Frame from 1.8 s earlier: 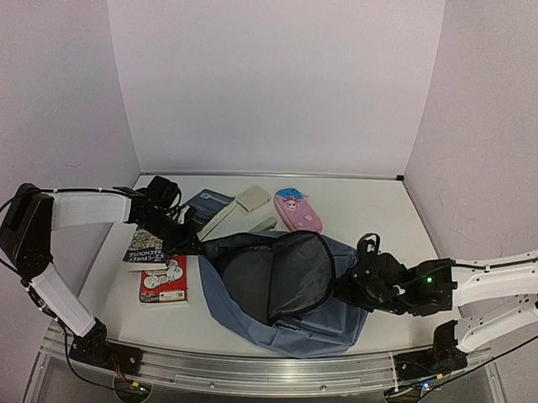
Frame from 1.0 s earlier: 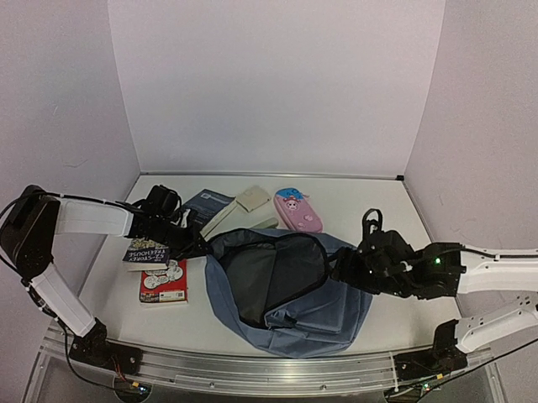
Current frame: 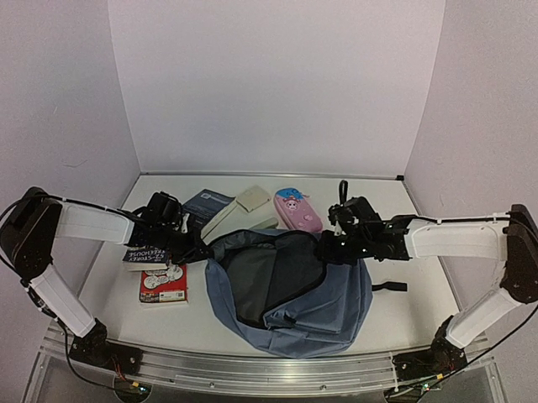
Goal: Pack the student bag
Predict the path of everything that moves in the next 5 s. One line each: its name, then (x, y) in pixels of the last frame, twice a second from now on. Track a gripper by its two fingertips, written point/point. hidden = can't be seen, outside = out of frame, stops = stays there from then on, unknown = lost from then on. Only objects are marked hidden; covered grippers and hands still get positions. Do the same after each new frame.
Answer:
blue backpack: (289, 293) (296, 280) (301, 273) (304, 272) stops
purple Treehouse book: (150, 244) (150, 244) (150, 244) (150, 244) (150, 244) (150, 244) (150, 244) (150, 244) (150, 244) (149, 243) (149, 222)
robot's left gripper: (212, 255)/(212, 255) (209, 250)/(210, 250) (209, 260)/(210, 260) (214, 265)/(215, 265) (207, 269)/(221, 259) (201, 255)/(221, 243) (150, 239)/(166, 216) (126, 268)/(132, 239) (135, 281)/(139, 252) (135, 270)/(138, 253) (128, 245)/(129, 242)
robot's right gripper: (318, 252)/(318, 252) (358, 228)/(358, 228) (365, 244)/(365, 244) (370, 249)/(371, 249) (369, 241)/(387, 251) (363, 222)/(384, 234) (366, 216)/(386, 228) (368, 214)/(387, 225) stops

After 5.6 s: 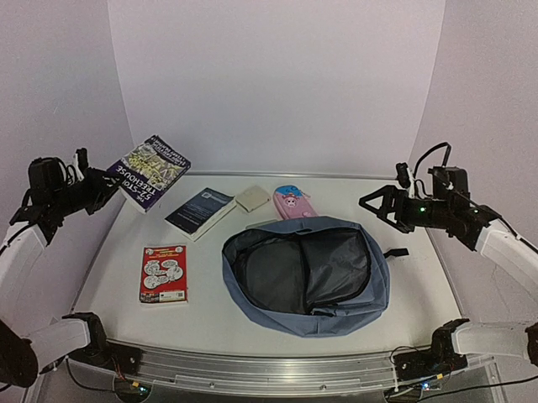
blue backpack: (306, 275) (306, 275) (306, 275) (306, 275) (312, 272) (320, 272) (336, 265) (342, 260) (344, 259) (352, 258) (351, 258)
purple Treehouse book: (149, 172) (208, 202) (242, 244) (258, 261) (273, 259) (298, 260) (315, 263) (329, 253) (335, 248) (346, 248) (350, 255)
robot's left gripper: (121, 182)/(123, 178) (178, 201)/(179, 198) (208, 239)/(210, 235) (226, 253)/(229, 249) (241, 249)/(243, 246) (273, 251)/(276, 248) (286, 257)/(289, 254) (298, 246)/(301, 243) (307, 239)/(310, 236) (318, 242)/(321, 239) (320, 250)/(324, 248)
robot's right gripper: (361, 202)/(378, 214) (358, 211)/(378, 224) (357, 248)/(378, 260) (357, 252)/(359, 253) (362, 228)/(362, 229) (362, 228)/(362, 228) (364, 211)/(364, 211) (367, 201)/(367, 201) stops

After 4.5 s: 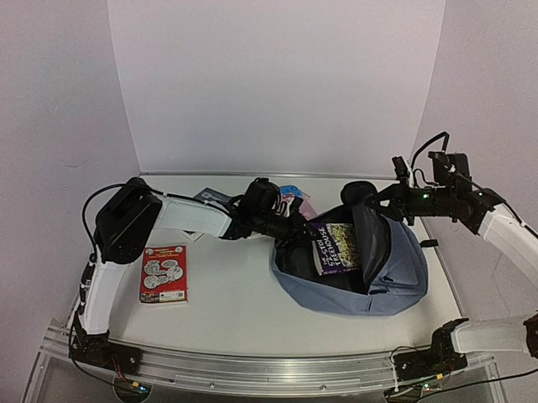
blue backpack: (352, 258) (351, 258) (351, 257) (350, 256) (350, 258) (346, 262) (332, 263) (317, 265) stops
purple Treehouse book: (346, 248) (350, 254) (360, 258) (363, 262) (358, 265) (353, 267) (340, 268) (327, 270) stops
robot's left gripper: (318, 241)/(321, 238) (319, 250)/(323, 248) (339, 258)/(342, 256) (324, 264)/(336, 261) (280, 232)/(300, 228) (271, 264)/(290, 262) (260, 259)/(260, 259) (220, 253)/(242, 249) (145, 243)/(168, 228) (138, 276)/(156, 255) (149, 273)/(157, 264)
robot's right gripper: (367, 203)/(367, 203) (365, 202)/(366, 202) (356, 202)/(356, 202) (352, 201)/(353, 201) (361, 205)/(362, 206) (394, 225)/(395, 225) (379, 239)/(380, 239) (361, 236)/(384, 243) (365, 199)/(393, 212) (357, 202)/(382, 215) (352, 205)/(377, 218)

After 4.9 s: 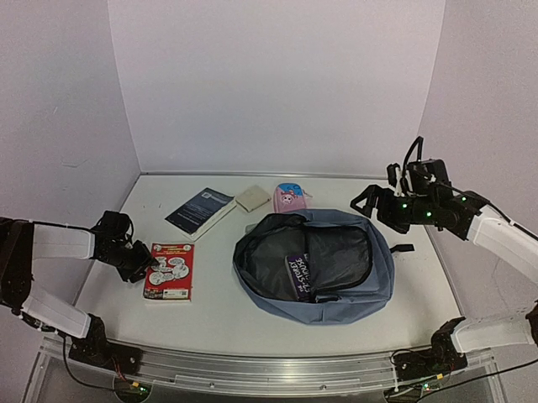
red book: (170, 272) (173, 273) (177, 273) (180, 274) (184, 274) (184, 275) (186, 273) (185, 271) (184, 271) (186, 273) (188, 276)
robot's left gripper: (147, 274)/(158, 263) (160, 264)/(161, 263) (166, 259)/(167, 258) (166, 252)/(166, 252) (154, 268)/(161, 260) (153, 281)/(163, 270) (162, 277)/(165, 274) (163, 269)/(164, 268) (161, 262)/(162, 261) (160, 257)/(161, 256) (163, 265)/(163, 265)
robot's right gripper: (353, 204)/(378, 217) (351, 205)/(376, 218) (328, 200)/(348, 214) (252, 239)/(272, 247) (192, 284)/(211, 287) (191, 282)/(213, 285) (192, 282)/(213, 286) (189, 281)/(207, 287) (190, 281)/(203, 290) (194, 280)/(205, 289) (187, 279)/(215, 275)

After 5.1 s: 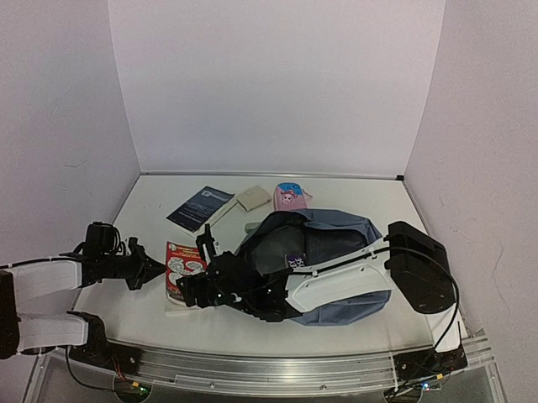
red book: (188, 276) (189, 276) (189, 276) (189, 276) (190, 275) (200, 273) (199, 275) (191, 279) (188, 282) (186, 285) (187, 281)
robot's left gripper: (164, 267)/(164, 267) (165, 269)/(165, 269) (165, 269)/(165, 269) (165, 269)/(165, 269) (165, 268)/(165, 268) (161, 271)/(168, 258) (158, 274)/(170, 251) (176, 268)/(189, 246) (182, 269)/(197, 246) (180, 273)/(192, 257) (182, 266)/(183, 265)
robot's right gripper: (180, 281)/(210, 273) (180, 276)/(207, 276) (175, 300)/(206, 285) (168, 303)/(196, 279) (174, 301)/(197, 279) (195, 284)/(196, 284) (209, 276)/(210, 276) (204, 280)/(205, 280) (201, 281)/(202, 281) (198, 288)/(198, 287) (191, 292)/(205, 281)

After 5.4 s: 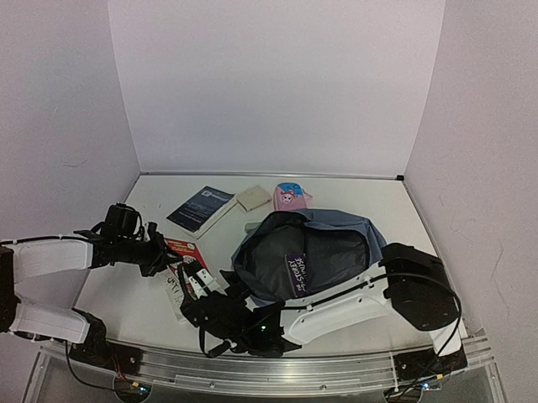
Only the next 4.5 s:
red book: (187, 276) (191, 262) (202, 253) (217, 257) (239, 270) (249, 290) (253, 299) (252, 301) (251, 285) (250, 250)
robot's left gripper: (181, 259)/(181, 258) (181, 245)/(181, 244) (194, 234)/(195, 233) (214, 239)/(215, 238) (191, 217)/(206, 216) (216, 240)/(224, 242) (239, 255)/(240, 255) (241, 258)/(241, 258) (235, 255)/(235, 255) (216, 211)/(217, 211)
robot's right gripper: (189, 293)/(222, 272) (202, 236)/(235, 233) (221, 240)/(240, 243) (228, 246)/(230, 247) (244, 257)/(246, 256) (256, 281)/(257, 280) (257, 285)/(258, 284) (257, 287)/(258, 286) (255, 271)/(267, 265) (292, 221)/(304, 228)

